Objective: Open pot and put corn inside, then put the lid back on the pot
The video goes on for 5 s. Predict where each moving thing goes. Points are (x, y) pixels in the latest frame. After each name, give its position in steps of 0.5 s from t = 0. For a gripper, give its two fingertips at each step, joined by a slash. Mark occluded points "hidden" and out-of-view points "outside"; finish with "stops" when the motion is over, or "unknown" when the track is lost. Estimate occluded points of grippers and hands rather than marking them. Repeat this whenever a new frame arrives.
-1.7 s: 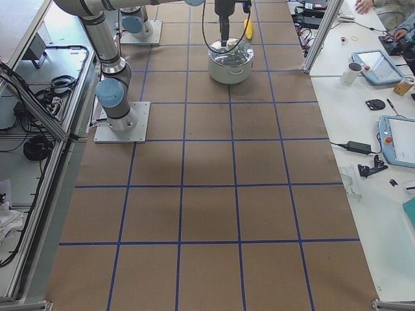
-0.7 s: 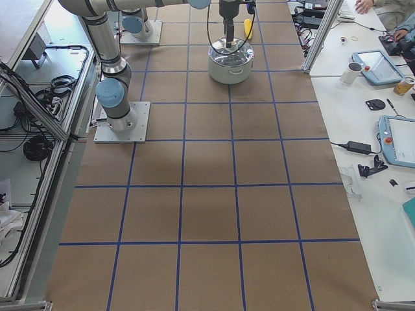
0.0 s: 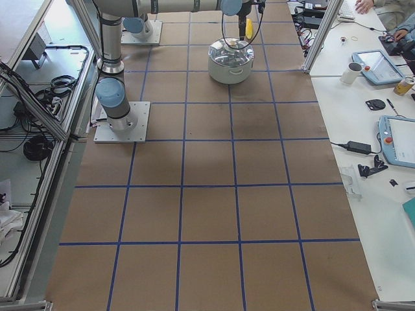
glass pot lid: (231, 52) (231, 52) (231, 52) (231, 51) (233, 50) (235, 48) (239, 53) (240, 64) (239, 73) stops
robot's left gripper: (245, 7)/(233, 12) (250, 9)/(237, 13) (253, 15)/(240, 18) (251, 20)/(239, 22) (252, 22)/(239, 24) (252, 24)/(239, 26) (251, 27)/(239, 29) (250, 30)/(239, 31) (249, 24)/(243, 25) (254, 11)/(247, 13) (252, 17)/(246, 19)
robot's right gripper: (241, 29)/(242, 41) (242, 33)/(240, 45) (238, 36)/(236, 48) (234, 40)/(232, 51) (232, 45)/(232, 51) (235, 40)/(234, 46) (240, 42)/(240, 49) (242, 57)/(243, 64) (240, 63)/(241, 71) stops

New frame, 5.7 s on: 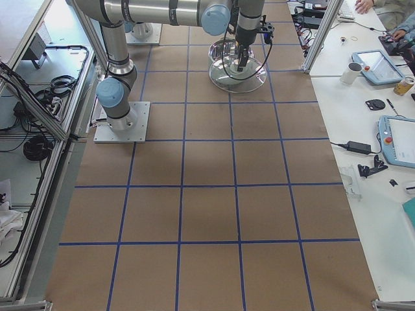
glass pot lid: (238, 75) (238, 74) (238, 74) (238, 72) (239, 59) (240, 46) (238, 42) (234, 44) (232, 47) stops
robot's left gripper: (244, 40)/(238, 42) (243, 45)/(237, 47) (247, 41)/(232, 46) (246, 35)/(231, 40) (249, 6)/(235, 11) outside/(235, 2) outside outside stops
robot's right gripper: (240, 63)/(240, 71) (239, 63)/(240, 71) (239, 63)/(240, 71) (239, 62)/(240, 70) (241, 54)/(241, 61) (243, 37)/(242, 44) (240, 29)/(239, 36) (237, 36)/(235, 43) (235, 39)/(233, 46) stops

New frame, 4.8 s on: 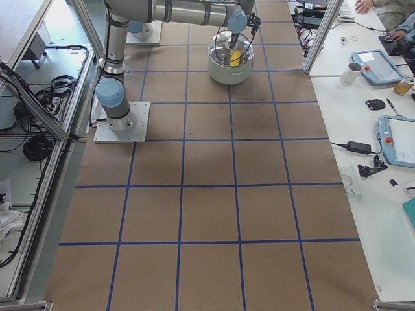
robot's right gripper: (233, 42)/(231, 48) (233, 41)/(231, 48) (233, 41)/(231, 48) (232, 43)/(230, 49) (233, 41)/(230, 51) (235, 37)/(232, 49) (238, 35)/(237, 48) (226, 36)/(227, 48) stops

